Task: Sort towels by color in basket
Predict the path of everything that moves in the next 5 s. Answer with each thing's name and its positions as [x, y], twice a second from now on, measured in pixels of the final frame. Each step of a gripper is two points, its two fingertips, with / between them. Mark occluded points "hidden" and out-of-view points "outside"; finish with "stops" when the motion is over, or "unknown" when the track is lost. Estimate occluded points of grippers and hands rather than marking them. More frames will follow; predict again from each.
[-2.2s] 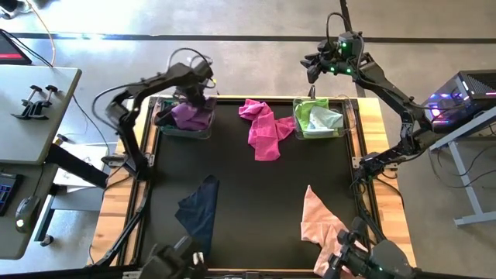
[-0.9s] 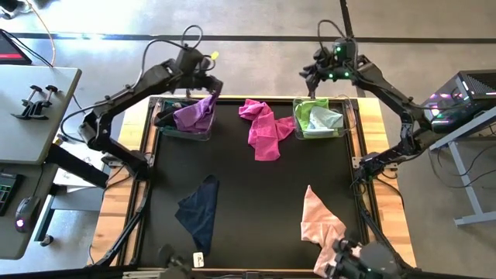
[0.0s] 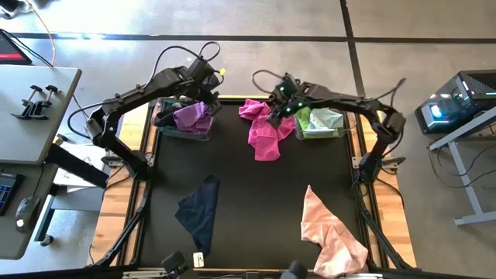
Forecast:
peach towel: [330, 238] [330, 238] [330, 238] [330, 238] [330, 239] [330, 239] [325, 226] [308, 179] [309, 114] [334, 88] [323, 112]
robot's left gripper: [212, 95]/[216, 100] [212, 99]/[216, 105] [215, 102]/[218, 108] [218, 105]/[220, 112] [222, 109]/[224, 116] [222, 111]/[224, 118] [224, 114]/[226, 121] stops
robot's right gripper: [266, 121]/[272, 114] [277, 154]/[282, 145] [287, 167]/[291, 158] [306, 190]/[314, 182] [318, 213]/[328, 208] [323, 212]/[328, 210] [312, 199]/[312, 199] [306, 156]/[306, 156] [334, 83]/[334, 83] [346, 57]/[346, 57] [315, 95]/[315, 95]

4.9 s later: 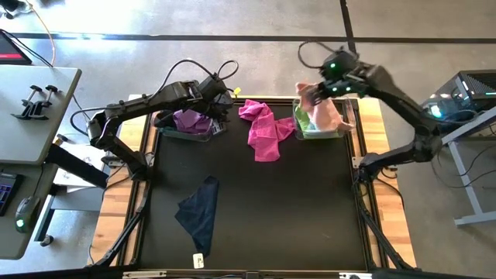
peach towel: [323, 110] [322, 118] stops
hot pink towel: [266, 129] [266, 129] [266, 129] [266, 129] [266, 129] [266, 129] [266, 129] [266, 130] [269, 126] [292, 110] [320, 104]
robot's left gripper: [228, 113]/[230, 120] [229, 113]/[231, 120] [231, 103]/[234, 110] [223, 80]/[228, 85] [224, 82]/[230, 87] [221, 98]/[225, 105] [226, 99]/[230, 104] [229, 94]/[233, 100] [223, 102]/[227, 107] [220, 104]/[224, 109] [226, 97]/[230, 102]
robot's right gripper: [318, 90]/[318, 90] [323, 118]/[323, 118] [322, 127]/[325, 125] [314, 114]/[318, 111] [315, 125]/[320, 123] [307, 102]/[314, 100] [273, 109]/[274, 100] [268, 132]/[268, 125] [269, 133]/[269, 133] [305, 105]/[305, 104] [336, 105]/[336, 105]

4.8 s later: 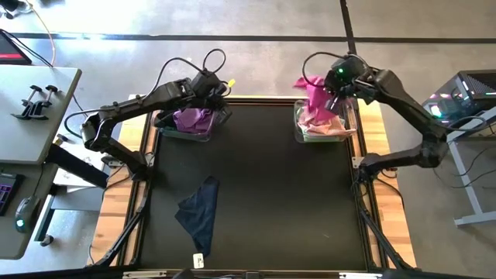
hot pink towel: [319, 98] [323, 115] [325, 122] [325, 120] [325, 122] [325, 121] stops
robot's left gripper: [224, 99]/[228, 104] [227, 95]/[231, 100] [227, 94]/[232, 99] [227, 94]/[232, 99] [227, 94]/[232, 99] [227, 94]/[232, 99] [227, 94]/[232, 99] [221, 101]/[225, 106] [217, 106]/[221, 111] [205, 149]/[209, 155] [211, 185]/[211, 191]
robot's right gripper: [333, 88]/[333, 87] [330, 106]/[330, 106] [325, 125]/[325, 124] [328, 122]/[334, 118] [315, 111]/[319, 109] [314, 121]/[317, 120] [315, 111]/[320, 108] [312, 129]/[316, 126] [312, 107]/[317, 103] [284, 83]/[287, 78] [283, 88]/[287, 82]

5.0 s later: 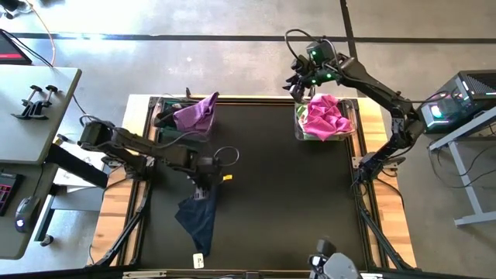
navy blue towel: [199, 215] [198, 217] [194, 220] [194, 220] [195, 220] [199, 196] [207, 173] [213, 162] [214, 160] [215, 158] [215, 147]
robot's left gripper: [211, 185]/[211, 191] [215, 193]/[215, 200] [208, 192]/[207, 200] [203, 199]/[202, 206] [199, 196]/[200, 200] [206, 185]/[206, 185] [207, 148]/[207, 148] [209, 142]/[209, 142] [213, 141]/[213, 141] [213, 140]/[213, 140] [214, 132]/[214, 132]

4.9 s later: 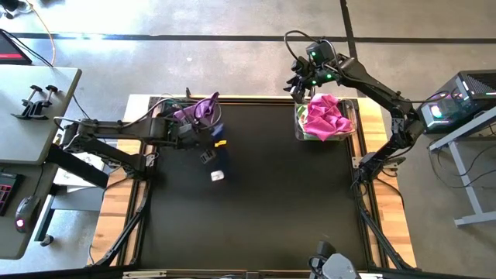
navy blue towel: [215, 155] [214, 116] [205, 96] [193, 107] [183, 117] [183, 119] [183, 119] [182, 118] [185, 118] stops
robot's left gripper: [213, 137]/[213, 137] [212, 109]/[212, 109] [198, 86]/[198, 86] [166, 90]/[166, 90] [184, 103]/[184, 103] [192, 116]/[192, 116] [192, 109]/[197, 110] [186, 109]/[191, 110] [193, 116]/[196, 117] [189, 104]/[191, 104] [190, 107]/[192, 108]
robot's right gripper: [284, 89]/[287, 84] [284, 88]/[287, 82] [284, 88]/[287, 82] [282, 85]/[285, 79] [282, 85]/[285, 79] [282, 85]/[285, 79] [282, 85]/[285, 79] [282, 86]/[286, 80] [283, 86]/[286, 81] [295, 94]/[298, 89] [304, 98]/[308, 96]

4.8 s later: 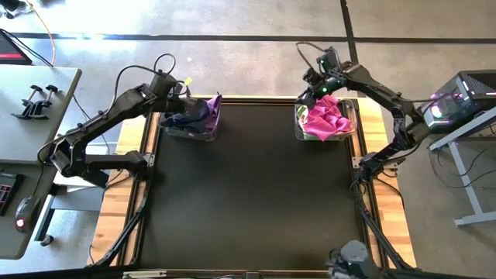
robot's left gripper: [188, 105]/[190, 106] [193, 103]/[195, 104] [200, 102]/[202, 103] [197, 88]/[199, 89] [203, 99]/[204, 101] [208, 113]/[209, 114] [200, 111]/[202, 112] [197, 111]/[199, 112] [197, 116]/[199, 117] [191, 114]/[191, 114] [197, 137]/[197, 137]
robot's right gripper: [296, 102]/[299, 98] [316, 117]/[320, 116] [323, 117]/[327, 116] [328, 98]/[331, 97] [329, 123]/[330, 121] [327, 136]/[326, 134] [317, 147]/[317, 146] [312, 156]/[312, 156] [310, 145]/[310, 145] stops

